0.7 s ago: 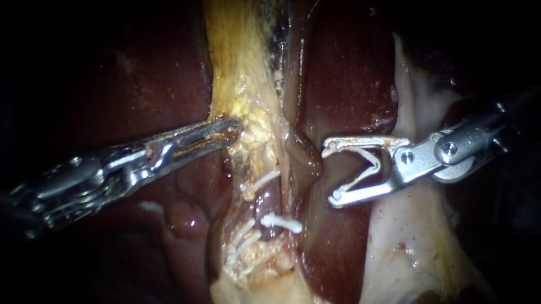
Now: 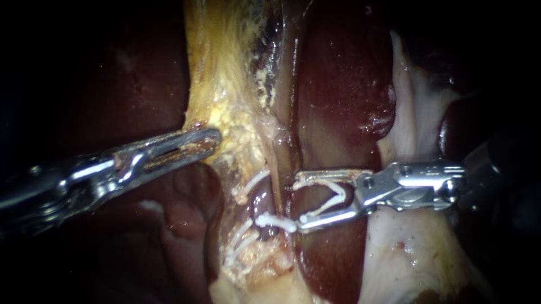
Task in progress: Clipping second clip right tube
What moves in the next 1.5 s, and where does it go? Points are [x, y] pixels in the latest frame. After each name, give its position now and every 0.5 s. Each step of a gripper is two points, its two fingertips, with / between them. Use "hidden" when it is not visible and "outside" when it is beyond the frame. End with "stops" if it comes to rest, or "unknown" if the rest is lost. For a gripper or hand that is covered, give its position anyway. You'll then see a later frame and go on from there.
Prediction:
white surgical clip: [323, 197] [292, 204] [276, 204] [272, 201]
left gripper: [220, 133]/[217, 148] [214, 139]/[211, 155] stops
right gripper: [297, 177]/[299, 227] [269, 186]/[266, 230] [255, 192]/[250, 221] [250, 197]/[247, 208]

